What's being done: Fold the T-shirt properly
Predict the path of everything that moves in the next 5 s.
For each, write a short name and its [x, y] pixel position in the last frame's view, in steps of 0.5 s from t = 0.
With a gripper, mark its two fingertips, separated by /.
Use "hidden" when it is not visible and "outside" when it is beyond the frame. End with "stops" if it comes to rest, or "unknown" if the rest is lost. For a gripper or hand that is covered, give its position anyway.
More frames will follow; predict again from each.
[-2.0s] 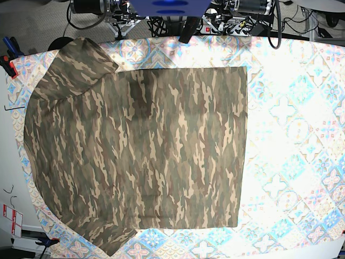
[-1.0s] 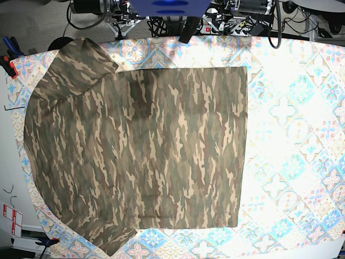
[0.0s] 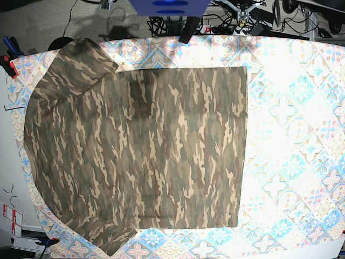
robot's left gripper: [237, 15]/[237, 15] [240, 19]/[240, 19] [242, 29]/[241, 29] [243, 48]/[242, 48] [243, 83]/[242, 83] [244, 86]/[240, 86] [260, 88]/[257, 88] [263, 89]/[259, 89] [263, 87]/[259, 88] [259, 89]/[255, 88] [265, 80]/[262, 81]
robot's right gripper: outside outside outside [87, 9]/[86, 9] [78, 43]/[75, 43] [82, 64]/[69, 64] [70, 78]/[58, 73] [71, 66]/[60, 59] [78, 68]/[67, 61] [108, 66]/[96, 62] [107, 66]/[96, 62]

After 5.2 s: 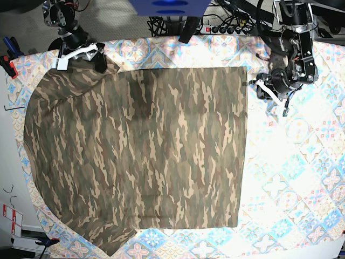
camouflage T-shirt: [134, 148] [132, 148] [129, 148] [130, 147] [132, 145] [136, 138] [137, 138] [137, 143] [139, 153] [141, 164] [143, 171]
robot's left gripper: [252, 87]/[249, 87] [220, 86]/[217, 85] [201, 74]/[199, 73] [213, 69]/[212, 68] [236, 70]/[235, 69] [246, 68]/[245, 67] [245, 67]/[244, 66] [257, 90]/[256, 89] [260, 100]/[259, 100] [259, 118]/[258, 117] [254, 130]/[253, 130]
robot's right gripper: [107, 65]/[96, 61] [107, 65]/[95, 61] [100, 62]/[96, 61] [93, 64]/[92, 64] [90, 67]/[90, 67] [80, 59]/[80, 59] [80, 59]/[80, 59] [68, 65]/[68, 65] [68, 85]/[68, 86] [52, 118]/[52, 118] [53, 136]/[52, 136]

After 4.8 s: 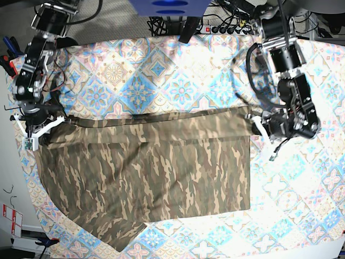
robot's left gripper: [256, 125]/[255, 125] [255, 141]/[254, 141] [245, 151]/[244, 150] [241, 152]/[240, 152] [239, 149]/[238, 149] [247, 164]/[236, 162] [256, 158]/[241, 153] [255, 151]/[238, 144] [256, 149]/[238, 142] [256, 149]/[238, 142] [264, 148]/[248, 146]
robot's right gripper: [49, 135]/[48, 135] [58, 150]/[57, 150] [65, 172]/[64, 172] [70, 181]/[70, 181] [102, 193]/[93, 197] [102, 196]/[82, 202] [65, 164]/[47, 161] [32, 148]/[16, 141] [40, 143]/[25, 134] [51, 138]/[38, 128] [57, 144]/[44, 134]

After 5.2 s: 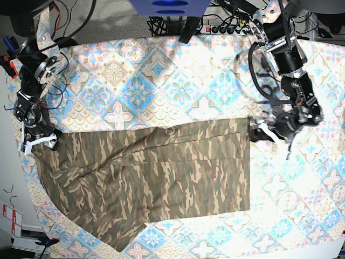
camouflage T-shirt: [143, 175] [143, 175] [143, 175] [143, 173] [142, 162] [143, 143] [147, 129] [149, 116] [151, 111] stops
robot's left gripper: [266, 136]/[250, 135] [242, 136]/[228, 137] [221, 130]/[213, 129] [225, 123]/[223, 123] [232, 114]/[230, 114] [247, 93]/[245, 93] [249, 81]/[247, 81] [251, 62]/[249, 61] [258, 53]/[256, 52] [261, 53]/[253, 51] [261, 56]/[254, 53]
robot's right gripper: [59, 143]/[45, 134] [59, 143]/[45, 135] [55, 139]/[50, 137] [53, 135]/[52, 134] [45, 116]/[44, 115] [50, 94]/[49, 94] [55, 74]/[53, 73] [55, 62]/[53, 62] [57, 60]/[55, 59] [60, 59]/[44, 57] [60, 59]/[43, 57]

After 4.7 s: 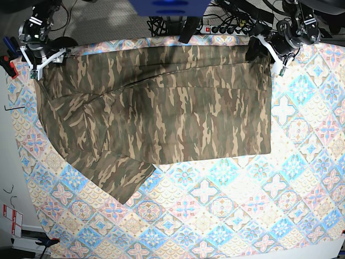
robot's left gripper: [261, 55]/[254, 52] [264, 58]/[251, 53] [293, 48]/[275, 40] [306, 89]/[286, 80] [300, 116]/[281, 108] [301, 126]/[282, 119] [290, 132]/[272, 123] [291, 130]/[273, 122] [296, 128]/[277, 121] [295, 141]/[277, 135] [294, 139]/[276, 133]
robot's right gripper: [60, 59]/[43, 57] [58, 62]/[42, 61] [58, 64]/[42, 62] [41, 90]/[24, 89] [44, 133]/[26, 135] [65, 149]/[48, 154] [84, 162]/[68, 166] [79, 170]/[63, 171] [85, 148]/[69, 149] [95, 148]/[84, 150] [85, 150]/[75, 151]

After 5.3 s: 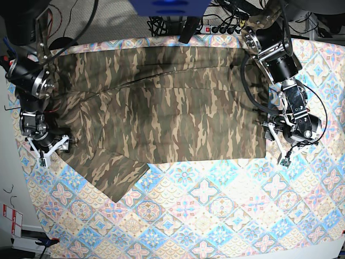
robot's left gripper: [294, 139]/[275, 133] [294, 139]/[275, 133] [272, 141]/[255, 136] [253, 142]/[237, 139] [241, 139]/[240, 139] [242, 136]/[241, 136] [252, 131]/[251, 131] [265, 143]/[252, 140] [268, 144]/[255, 141] [284, 147]/[271, 145] [252, 142]/[239, 140]
robot's right gripper: [68, 144]/[52, 144] [74, 143]/[58, 143] [83, 143]/[67, 145] [83, 142]/[73, 144] [79, 141]/[76, 142] stops

